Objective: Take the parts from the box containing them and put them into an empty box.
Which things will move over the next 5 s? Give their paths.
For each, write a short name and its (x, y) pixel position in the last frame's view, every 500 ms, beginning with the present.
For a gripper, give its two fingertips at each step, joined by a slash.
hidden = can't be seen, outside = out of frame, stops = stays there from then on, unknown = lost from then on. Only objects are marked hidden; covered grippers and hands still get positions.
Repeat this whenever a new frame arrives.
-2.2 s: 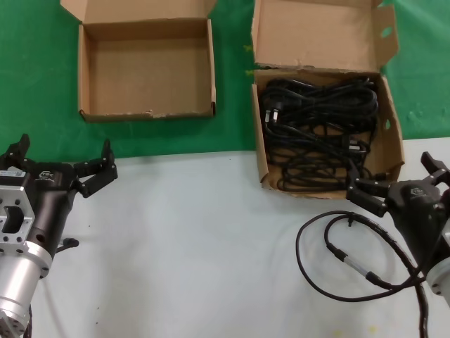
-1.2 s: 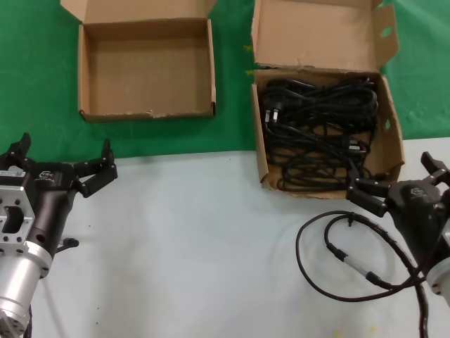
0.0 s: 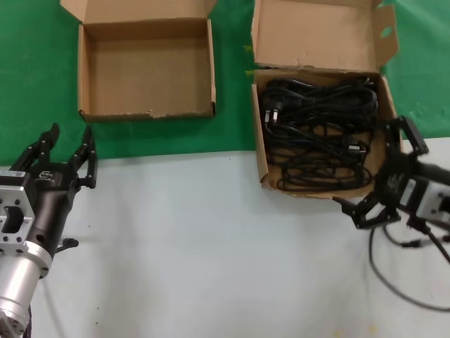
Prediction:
bundled black power cable: (319, 106) (319, 106) (319, 107) (319, 107) (318, 101) (316, 93) (277, 81) (212, 64) (148, 48) (166, 82) (169, 89)
robot's left gripper: (55, 126)/(87, 128) (65, 125)/(79, 126) (69, 125)/(74, 125) stops
robot's right gripper: (338, 197)/(366, 125) (348, 170)/(349, 98) (345, 143)/(340, 77) (333, 128)/(327, 77) (329, 112)/(323, 83) (324, 100)/(323, 91) (312, 41)/(312, 32) outside (160, 54)/(159, 45) (177, 41)/(175, 21) (241, 19)/outside

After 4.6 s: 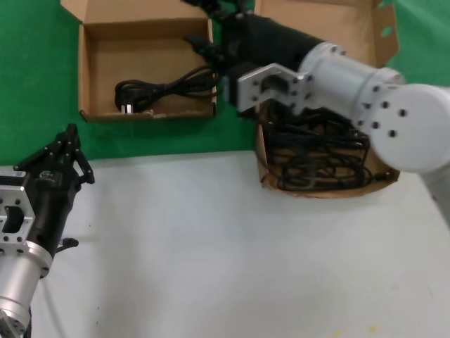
robot's left gripper: (69, 125)/(74, 125) (69, 125)/(74, 125) (64, 126)/(78, 127) (52, 129)/(84, 130) (33, 135)/(96, 137) (23, 140)/(100, 142) (20, 142)/(99, 144) stops
robot's right gripper: (190, 32)/(188, 6) (246, 26)/outside (251, 59)/outside (263, 84)/(315, 9) (284, 104)/(350, 48) (312, 128)/(385, 92) (344, 156)/(417, 141) (347, 159)/(420, 147) stops

